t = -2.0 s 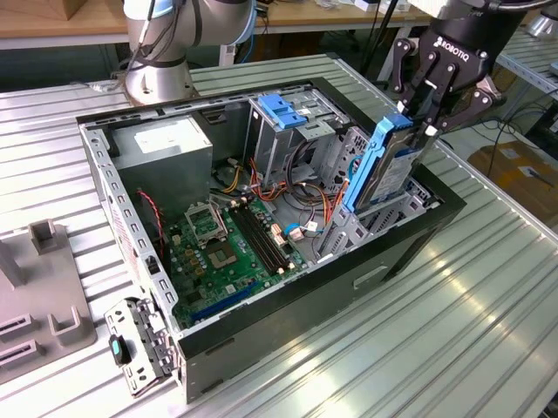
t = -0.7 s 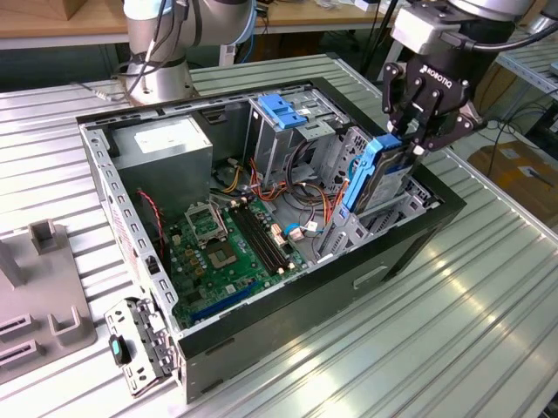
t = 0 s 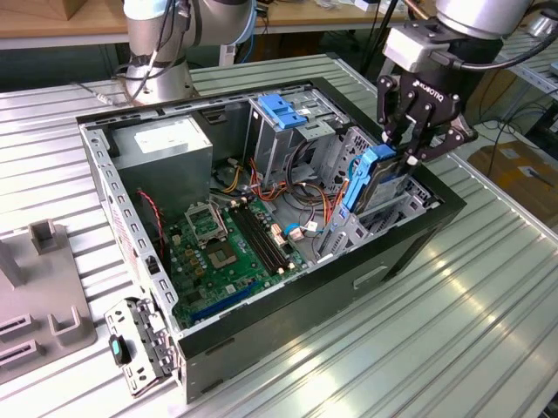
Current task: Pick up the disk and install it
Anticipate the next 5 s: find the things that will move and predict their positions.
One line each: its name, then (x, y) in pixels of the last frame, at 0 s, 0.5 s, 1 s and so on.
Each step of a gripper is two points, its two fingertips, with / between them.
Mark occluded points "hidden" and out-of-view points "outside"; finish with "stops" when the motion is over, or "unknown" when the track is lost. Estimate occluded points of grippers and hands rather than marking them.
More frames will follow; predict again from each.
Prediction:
hard disk in blue caddy: (376, 186) (373, 192) (371, 197) (369, 201) (369, 201) (365, 207) (357, 223) stops
gripper: (387, 157)/(400, 169) (383, 164)/(396, 176) (379, 171)/(391, 183) (377, 174)/(389, 186) (377, 175)/(389, 186) (377, 175)/(389, 187) (375, 173)/(391, 188) (373, 176)/(388, 191) stops

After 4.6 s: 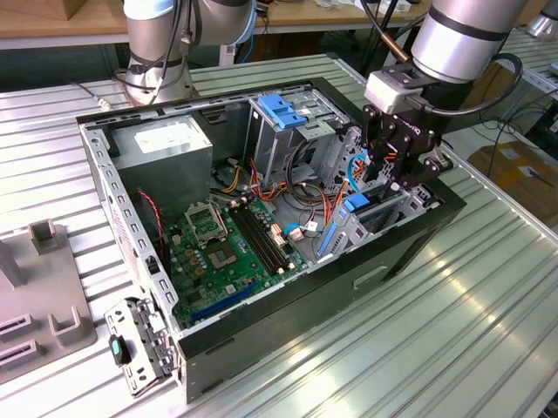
gripper: (371, 179)/(386, 194) (371, 178)/(386, 194) (373, 176)/(388, 191) (373, 175)/(389, 190) (374, 174)/(389, 189) (374, 173)/(390, 189) (374, 173)/(390, 188) (375, 173)/(390, 188) (376, 170)/(391, 185) stops

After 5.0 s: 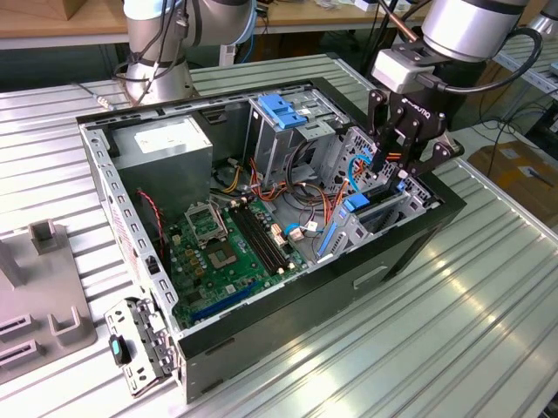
gripper: (377, 167)/(393, 183) (377, 167)/(393, 183) (376, 166)/(392, 181) (374, 163)/(389, 178) (373, 162)/(388, 176) (372, 161)/(387, 175) (372, 160)/(387, 175) stops

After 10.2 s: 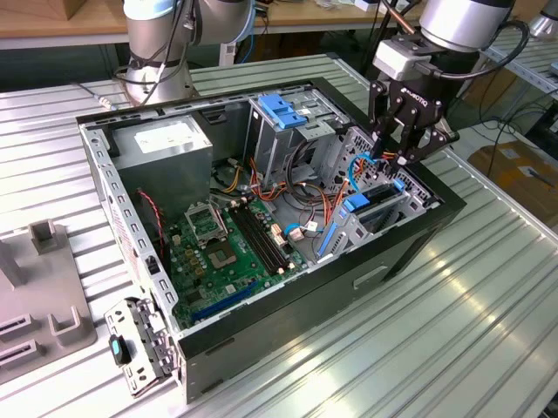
gripper: (378, 156)/(393, 170) (381, 158)/(396, 172) (382, 159)/(397, 174) (381, 159)/(397, 174) (381, 159)/(396, 174) (385, 164)/(392, 170) (387, 166)/(390, 168) (387, 166)/(390, 168) (385, 166)/(388, 169) stops

